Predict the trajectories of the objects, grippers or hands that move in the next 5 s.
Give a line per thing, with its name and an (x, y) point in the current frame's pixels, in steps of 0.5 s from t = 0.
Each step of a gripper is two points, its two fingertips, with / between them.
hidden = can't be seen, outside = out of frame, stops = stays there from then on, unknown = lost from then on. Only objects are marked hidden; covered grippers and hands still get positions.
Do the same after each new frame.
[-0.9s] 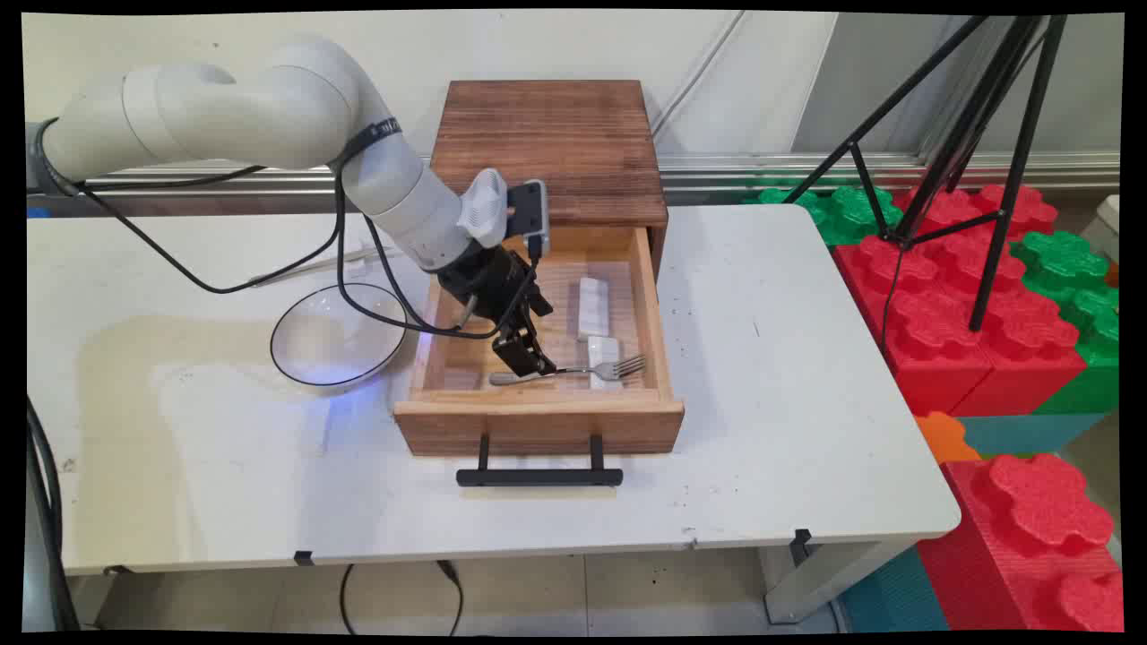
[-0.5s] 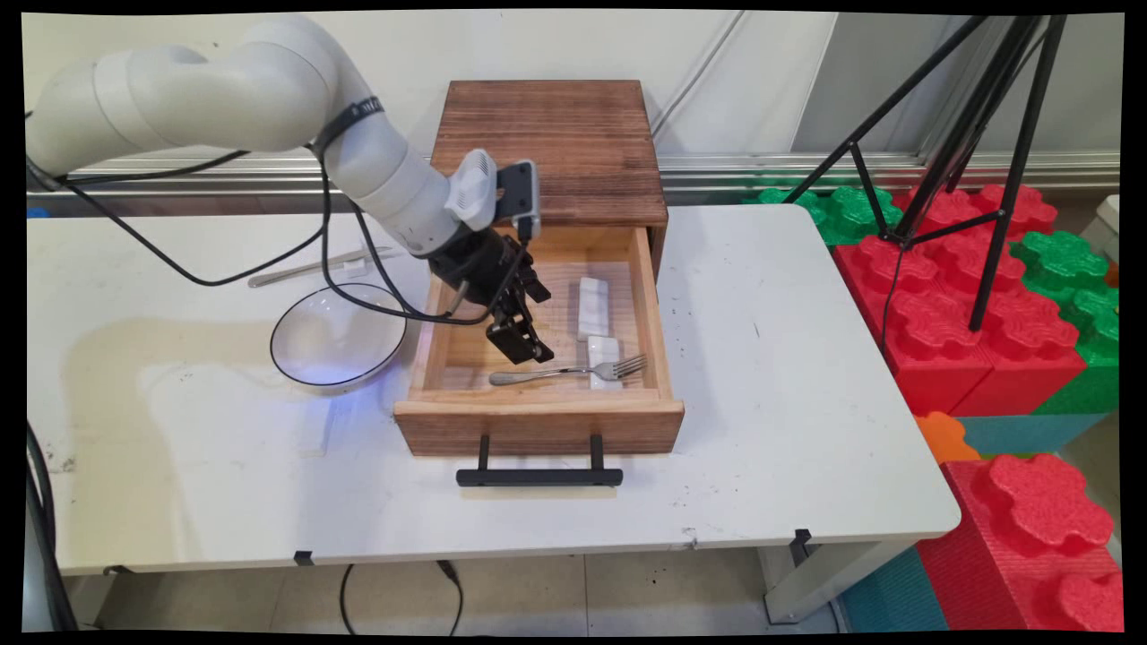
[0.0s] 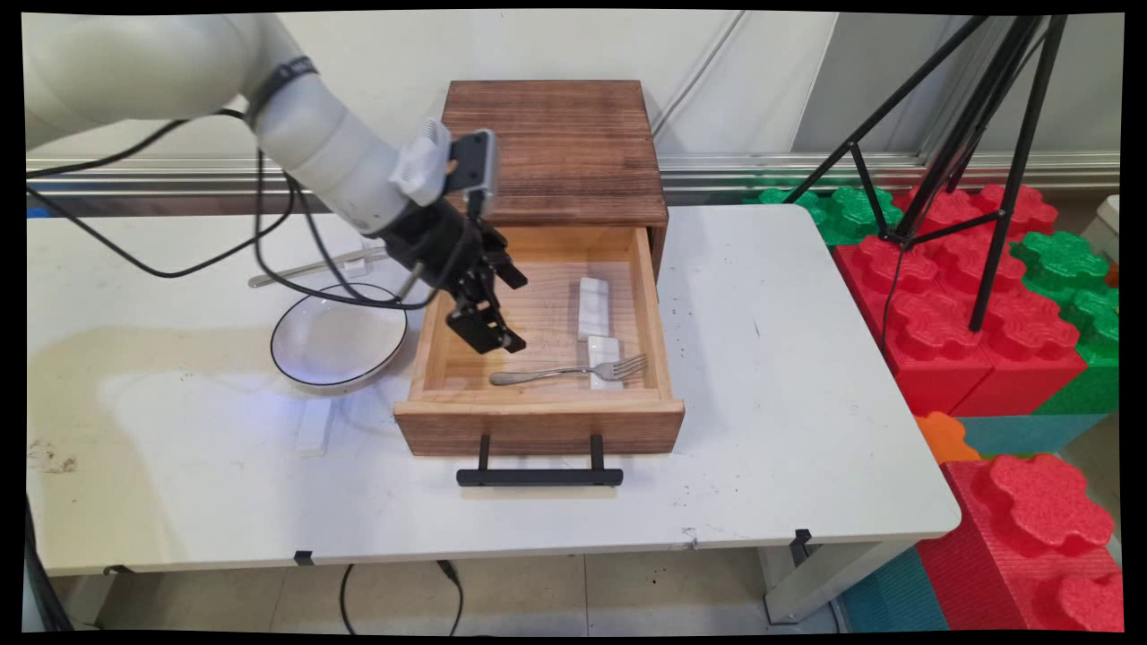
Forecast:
black robot gripper: (520, 346)/(522, 283) (473, 336)/(478, 268) (421, 327)/(429, 259) (369, 318)/(380, 250) (339, 301)/(347, 237) (311, 284)/(315, 224) (283, 267)/(283, 211) (284, 268)/(283, 215) (287, 270)/(285, 220) (302, 279)/(300, 234) (307, 277)/(306, 243)

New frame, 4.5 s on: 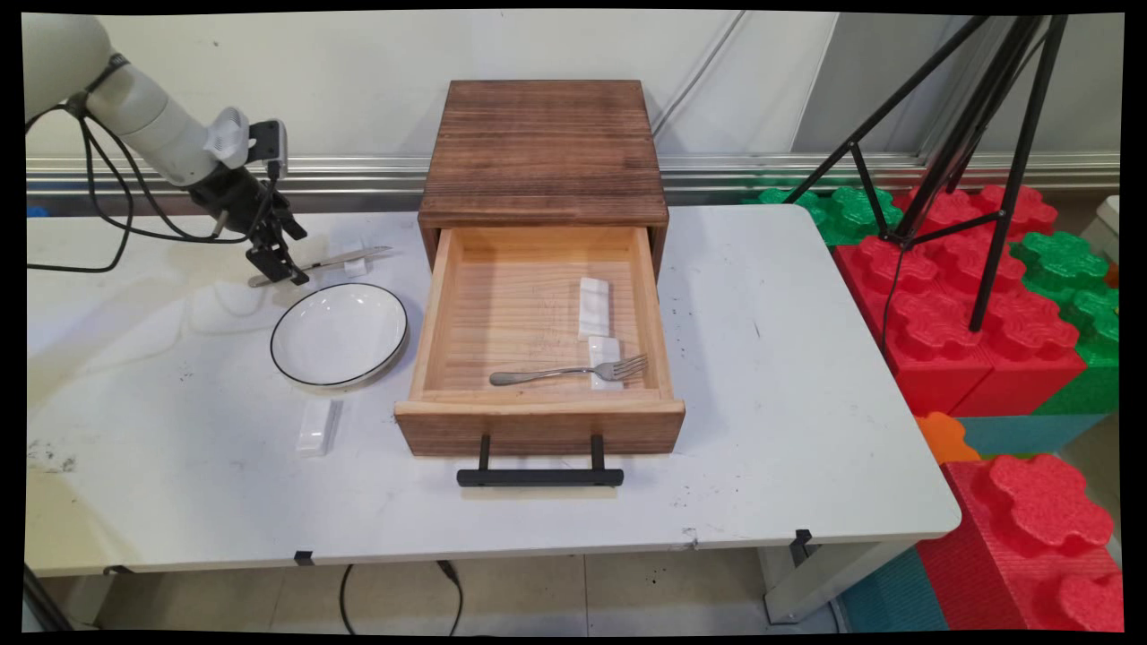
silver table knife: (319, 263) (320, 263) (320, 262) (320, 261) (313, 257) (306, 252) (316, 244) (374, 227) (432, 210) (496, 202) (545, 222)
black robot gripper: (303, 279)/(301, 235) (308, 276)/(306, 243) (313, 273)/(311, 252) (317, 270)/(315, 259) (309, 266)/(308, 254) (301, 261)/(301, 249) (310, 254)/(310, 242) (365, 239)/(365, 227) (419, 225)/(420, 212) (482, 219)/(484, 207) (530, 239)/(532, 226)

